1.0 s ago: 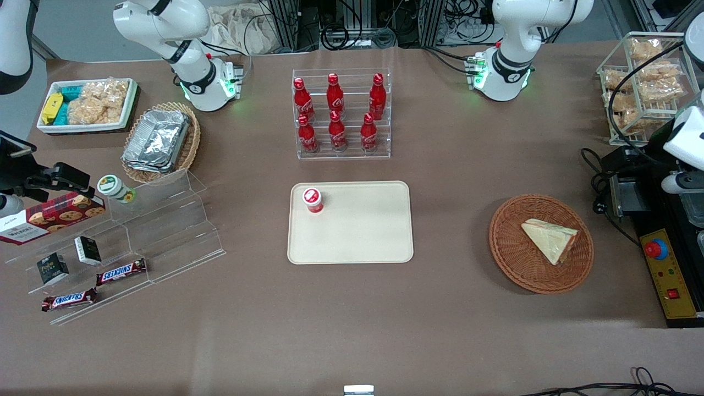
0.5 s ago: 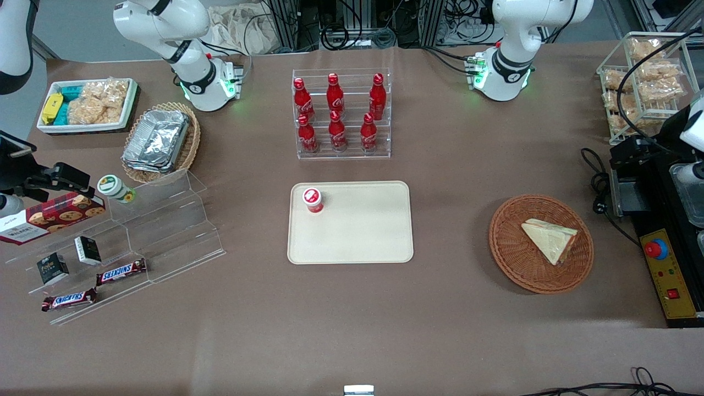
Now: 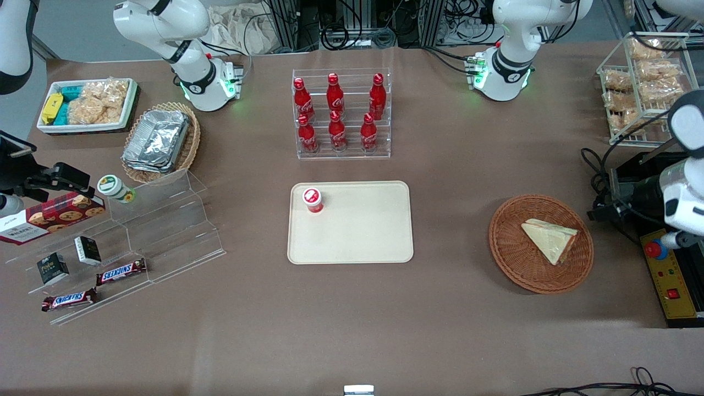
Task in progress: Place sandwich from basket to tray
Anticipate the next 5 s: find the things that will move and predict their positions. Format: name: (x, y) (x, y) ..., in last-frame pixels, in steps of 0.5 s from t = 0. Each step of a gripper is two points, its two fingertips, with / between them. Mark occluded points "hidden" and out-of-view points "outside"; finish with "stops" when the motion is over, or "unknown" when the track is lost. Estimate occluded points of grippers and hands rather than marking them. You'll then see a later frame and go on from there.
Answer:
wrapped triangular sandwich: (551, 239) (551, 239) (551, 239) (558, 238) (566, 223) (553, 162) (488, 144) hidden hidden (396, 213) (396, 213)
gripper: (594, 222)/(623, 209) (573, 250)/(595, 235) (564, 251)/(585, 236) (565, 249)/(572, 243) (593, 230)/(597, 228) (572, 163)/(579, 162) (455, 162)/(461, 160) (403, 211)/(408, 209) (394, 219)/(399, 217) (406, 239)/(431, 224) (478, 237)/(507, 213)

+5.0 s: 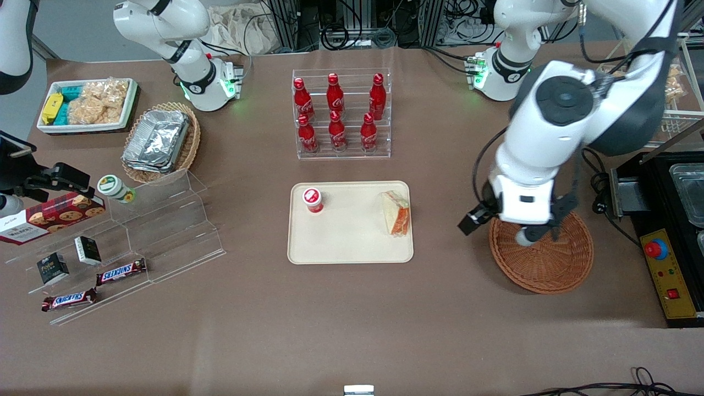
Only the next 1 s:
gripper: (475, 237)/(504, 214) (541, 227)/(577, 212) (589, 207)/(630, 199)

